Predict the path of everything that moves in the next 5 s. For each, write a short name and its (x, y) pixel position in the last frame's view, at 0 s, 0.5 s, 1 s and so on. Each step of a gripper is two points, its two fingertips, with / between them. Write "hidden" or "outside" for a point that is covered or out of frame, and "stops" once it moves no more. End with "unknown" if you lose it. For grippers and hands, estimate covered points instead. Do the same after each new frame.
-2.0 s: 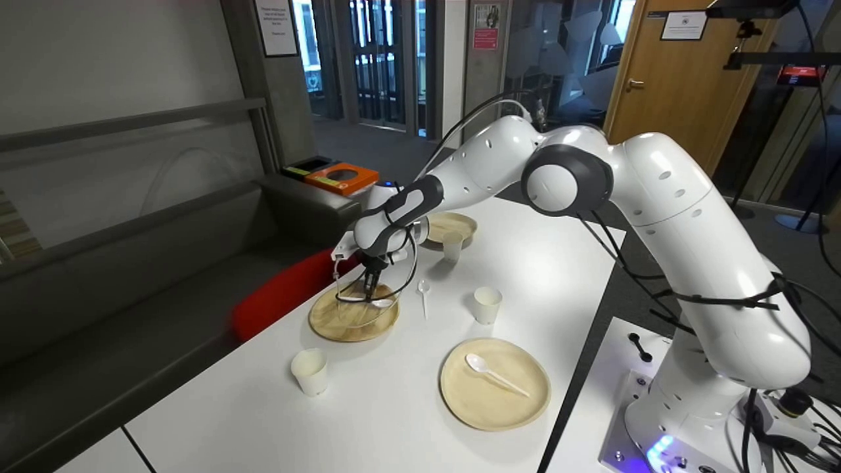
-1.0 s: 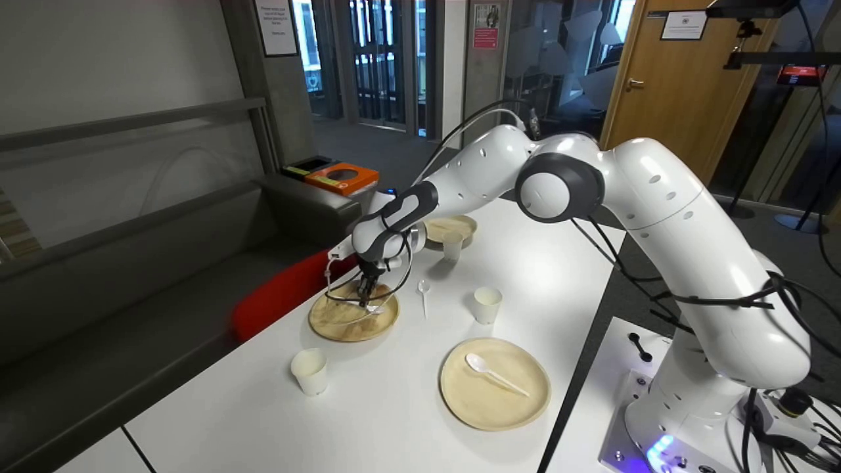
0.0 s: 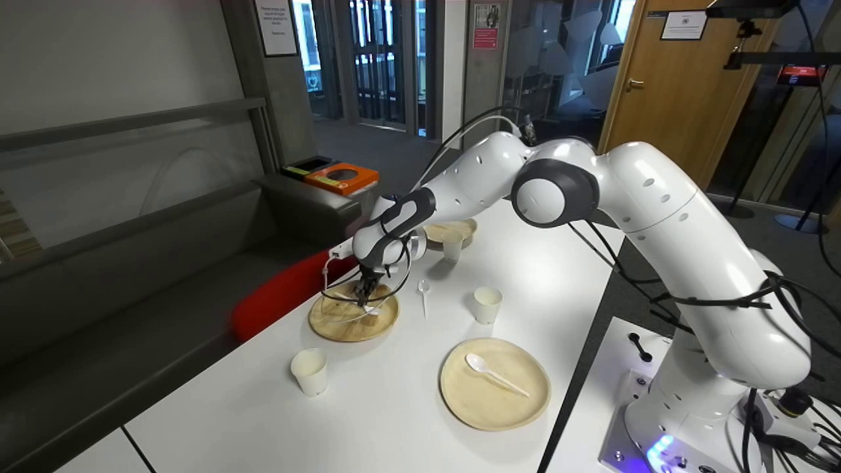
gripper: (362, 305)/(363, 304) (362, 309)/(363, 308) (359, 312)/(360, 310) (359, 312)/(360, 310) (360, 311)/(361, 310) (358, 315)/(366, 308) (346, 308)/(359, 291) (349, 299)/(356, 278) (399, 301)/(397, 280) (430, 289)/(423, 273) (430, 289)/(423, 274)

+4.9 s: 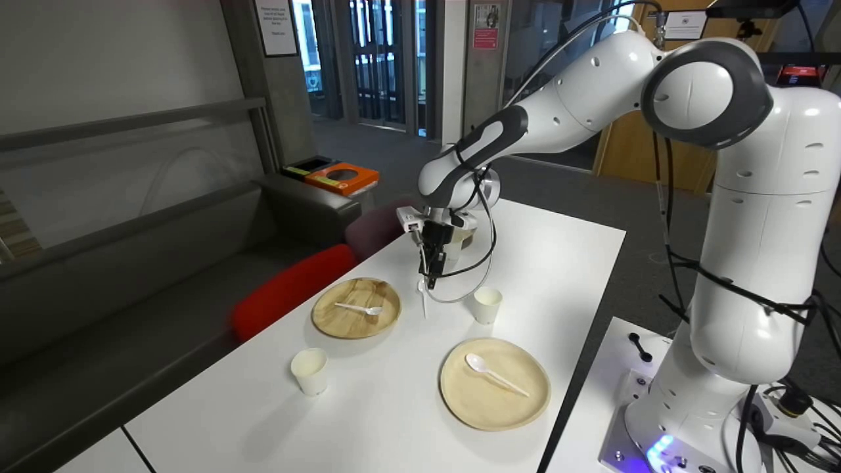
gripper: (430, 289)/(423, 274) (422, 284)/(420, 268) (419, 273)/(425, 254) (428, 278)/(423, 259) (439, 280)/(423, 267) (444, 282)/(421, 275) (441, 280)/(414, 279) (440, 280)/(413, 281) (439, 280)/(411, 281) (439, 287)/(412, 287) (435, 291)/(408, 291)

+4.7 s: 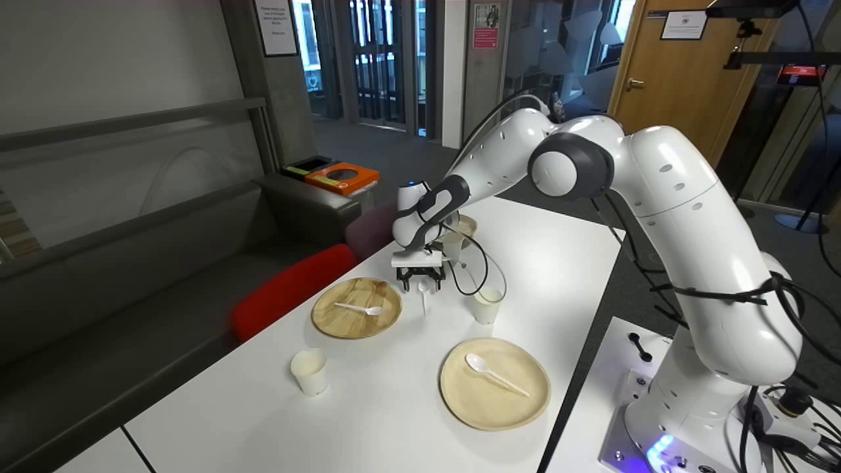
white plastic spoon: (424, 296) (424, 296) (424, 296) (417, 296) (413, 294) (416, 268) (422, 228) (432, 219) (445, 222) (456, 218) (457, 222)
gripper: (437, 290)/(410, 290) (434, 293)/(407, 293) (430, 294)/(406, 294) (421, 293)/(412, 293) (417, 293)/(414, 292) (419, 268)/(416, 267) (428, 222)/(426, 220) (438, 222)/(437, 221) (454, 226)/(454, 224) (463, 220)/(464, 219) (462, 227)/(463, 226)

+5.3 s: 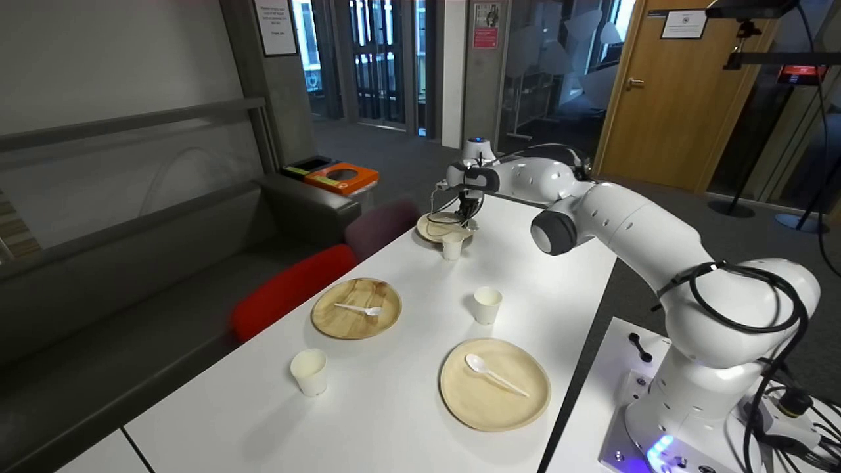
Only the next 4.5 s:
gripper: (464, 227)/(466, 226) (467, 220)/(468, 219) (468, 208)/(469, 207) (452, 223)/(453, 221) (450, 225)/(451, 224) (457, 224)/(458, 223) (456, 229)/(462, 220) (433, 221)/(441, 205) (422, 193)/(424, 179) (449, 191)/(442, 182)

